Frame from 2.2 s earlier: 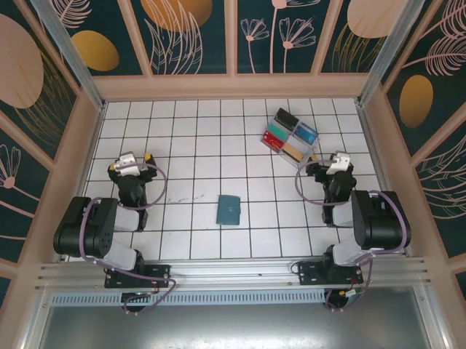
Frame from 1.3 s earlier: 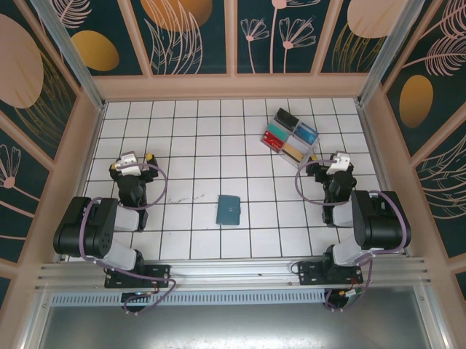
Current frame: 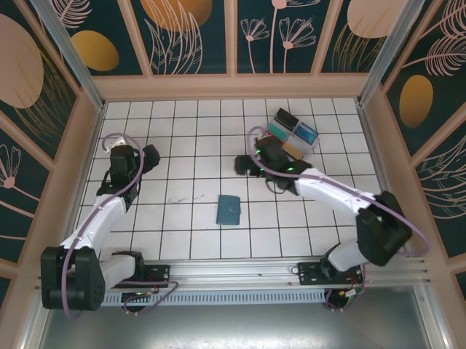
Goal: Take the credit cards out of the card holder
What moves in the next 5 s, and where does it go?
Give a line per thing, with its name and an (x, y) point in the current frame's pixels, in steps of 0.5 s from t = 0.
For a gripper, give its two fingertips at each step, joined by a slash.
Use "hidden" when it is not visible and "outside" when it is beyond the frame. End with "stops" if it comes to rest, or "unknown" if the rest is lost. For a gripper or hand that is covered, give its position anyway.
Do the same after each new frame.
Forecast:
teal card holder: (229, 210) (229, 210) (229, 210) (225, 196) (218, 185) stops
robot's left gripper: (128, 160)/(150, 148) (127, 166)/(149, 153) (127, 167)/(150, 154) (139, 171)/(159, 158) (166, 178)/(183, 167) (191, 182)/(201, 175) (205, 182)/(211, 178) (210, 183)/(215, 180) stops
robot's right gripper: (238, 162)/(260, 161) (210, 197)/(231, 188) (221, 211)/(237, 205) (220, 198)/(234, 193) (214, 186)/(229, 181) (226, 170)/(237, 172) (221, 178)/(228, 180) (221, 179)/(227, 180) (223, 175)/(230, 176) (215, 176)/(222, 176) (218, 180)/(223, 180)

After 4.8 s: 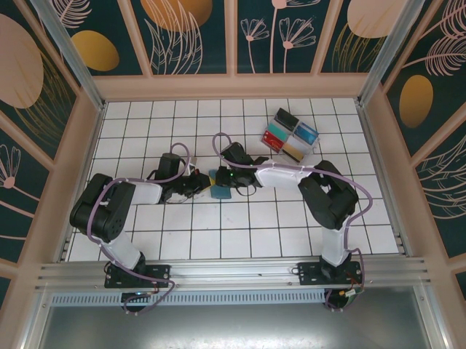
teal card holder: (220, 185) (220, 186) (219, 185) (217, 186) (205, 181) (202, 181) (210, 180) (210, 180) (210, 180) (213, 180) (216, 180)
robot's left gripper: (214, 182)/(214, 182) (214, 183)/(214, 183) (213, 183)/(213, 183) (204, 181)/(214, 175) (171, 173)/(187, 160) (167, 181)/(182, 167) (192, 179)/(199, 174) (193, 176)/(200, 170) (195, 179)/(202, 174) (201, 179)/(209, 174) (206, 179)/(214, 175)
robot's right gripper: (217, 179)/(222, 179) (227, 181)/(231, 181) (233, 181)/(238, 181) (232, 180)/(232, 180) (208, 168)/(208, 168) (214, 164)/(215, 164) (235, 174)/(235, 174) stops

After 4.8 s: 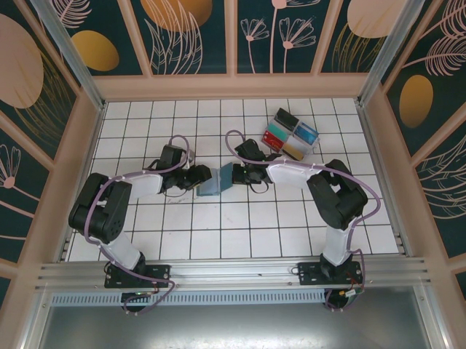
robot's left gripper: (204, 180)/(212, 175) (209, 178)/(217, 174) (210, 178)/(215, 176) (210, 179)/(213, 177) (209, 177)/(211, 176) (202, 173)/(207, 171) (203, 180)/(208, 177) (209, 179)/(213, 177) (216, 175)/(221, 172) (227, 178)/(233, 173) (220, 172)/(222, 171)
robot's right gripper: (235, 176)/(235, 176) (235, 177)/(235, 177) (239, 161)/(248, 162) (212, 172)/(220, 171) (218, 182)/(226, 182) (218, 182)/(226, 181) (218, 182)/(226, 182) (219, 181)/(225, 181) (229, 171)/(236, 172) (234, 163)/(241, 164) (227, 168)/(232, 168)

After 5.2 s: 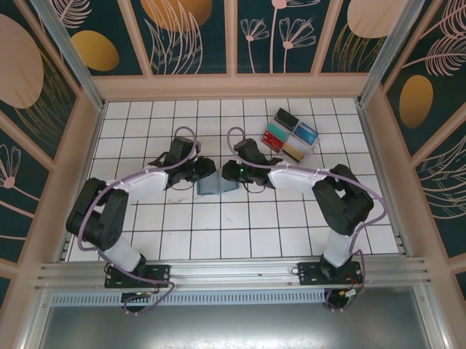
robot's left gripper: (211, 169)/(215, 167) (203, 177)/(211, 173) (203, 179)/(211, 175) (205, 180)/(212, 177) (210, 178)/(217, 175) (220, 174)/(226, 171) (230, 175)/(235, 171) (213, 164)/(218, 161) (191, 178)/(196, 174) (201, 175)/(205, 171) (207, 179)/(212, 175)
robot's right gripper: (223, 171)/(228, 172) (222, 180)/(226, 180) (222, 182)/(227, 182) (222, 182)/(227, 183) (222, 182)/(227, 183) (227, 181)/(231, 182) (242, 164)/(248, 165) (224, 161)/(229, 162) (212, 180)/(221, 180) (216, 180)/(222, 179) (217, 179)/(222, 179)

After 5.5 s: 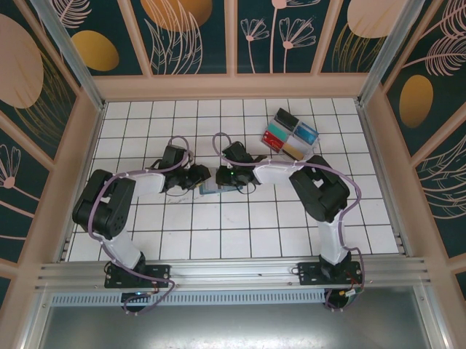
pale pink credit card: (213, 180) (215, 179) (214, 180) (208, 180) (224, 178) (224, 178) (224, 178) (222, 178) (218, 176) (212, 170) (207, 163)
robot's left gripper: (206, 179)/(211, 175) (209, 177)/(214, 174) (212, 178)/(214, 177) (207, 176)/(212, 173) (223, 175)/(231, 170) (214, 171)/(220, 168) (212, 177)/(219, 173) (214, 177)/(220, 174) (215, 176)/(216, 175) (206, 174)/(206, 174) (204, 156)/(204, 155)
robot's right gripper: (217, 179)/(222, 179) (218, 178)/(222, 179) (221, 179)/(225, 180) (230, 166)/(235, 168) (236, 162)/(240, 163) (226, 169)/(229, 170) (226, 178)/(229, 179) (225, 178)/(228, 179) (225, 178)/(228, 179) (227, 176)/(230, 177) (221, 153)/(230, 157)

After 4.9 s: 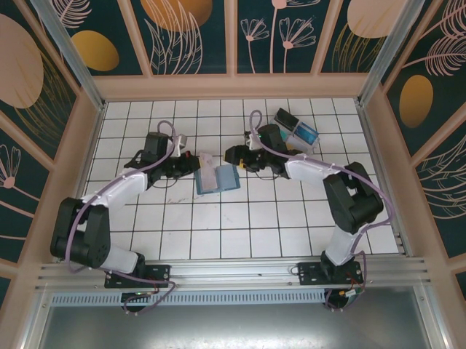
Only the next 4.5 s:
pale pink credit card: (207, 165) (209, 155) (212, 145) (235, 132) (264, 118) (288, 108) (292, 110) (294, 137) (295, 140) (296, 142)
robot's left gripper: (202, 163)/(202, 163) (207, 145)/(207, 145) (207, 146)/(207, 145) (197, 155)/(203, 146) (173, 168)/(191, 156) (168, 165)/(188, 154) (171, 164)/(191, 154) (177, 161)/(197, 151) (181, 164)/(200, 154) (182, 162)/(201, 154)
robot's right gripper: (223, 157)/(232, 161) (222, 149)/(225, 153) (222, 147)/(222, 148) (223, 149)/(223, 149) (264, 124)/(264, 124) (292, 112)/(293, 112) (297, 111)/(297, 111) (301, 139)/(301, 139) (302, 142)/(302, 142) (303, 143)/(306, 140)

